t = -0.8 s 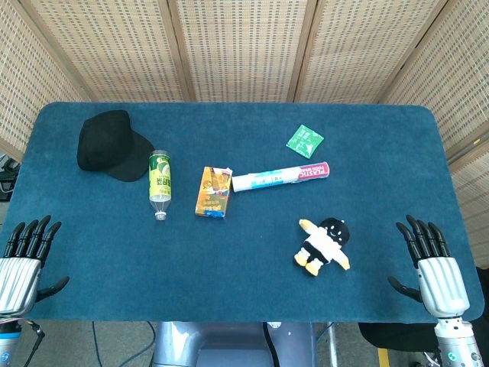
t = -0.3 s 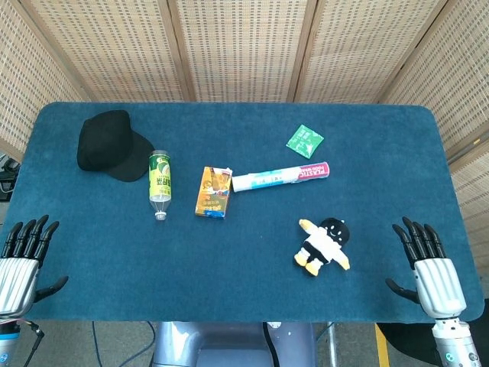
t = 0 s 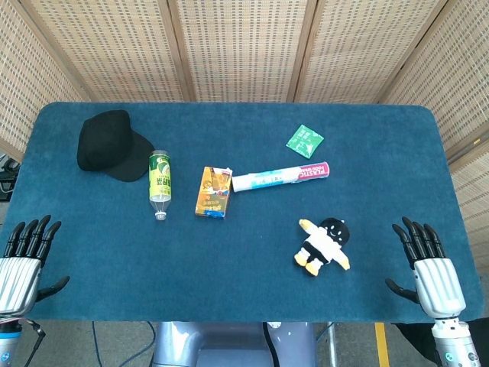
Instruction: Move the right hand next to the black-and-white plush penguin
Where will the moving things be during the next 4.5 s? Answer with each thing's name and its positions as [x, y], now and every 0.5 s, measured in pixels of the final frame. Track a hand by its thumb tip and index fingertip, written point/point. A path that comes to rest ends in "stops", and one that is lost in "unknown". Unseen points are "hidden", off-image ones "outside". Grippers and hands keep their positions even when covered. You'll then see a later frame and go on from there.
right robot hand: [386, 280]/[393, 225] [385, 282]/[392, 226] [383, 281]/[386, 245] [365, 281]/[370, 245] [355, 285]/[359, 250] [350, 281]/[355, 251] [346, 277]/[352, 251] [345, 274]/[350, 252] [344, 271]/[349, 252] [344, 268]/[349, 250]

